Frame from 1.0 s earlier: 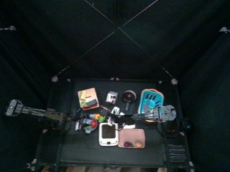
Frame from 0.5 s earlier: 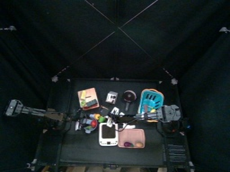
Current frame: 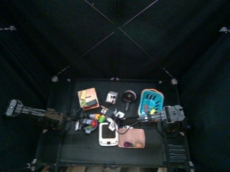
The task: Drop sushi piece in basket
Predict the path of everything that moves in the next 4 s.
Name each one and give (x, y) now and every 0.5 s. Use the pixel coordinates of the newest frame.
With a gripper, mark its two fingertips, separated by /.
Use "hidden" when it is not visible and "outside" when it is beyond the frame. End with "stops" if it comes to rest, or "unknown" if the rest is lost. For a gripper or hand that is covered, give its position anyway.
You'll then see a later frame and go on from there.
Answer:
robot's right gripper: (108, 124)/(111, 119) (116, 118)/(121, 114) (123, 116)/(129, 114) (124, 114)/(130, 113) (124, 114)/(130, 113) (128, 108)/(134, 107) (148, 102)/(154, 103) (149, 101)/(155, 102) (148, 99)/(155, 101)

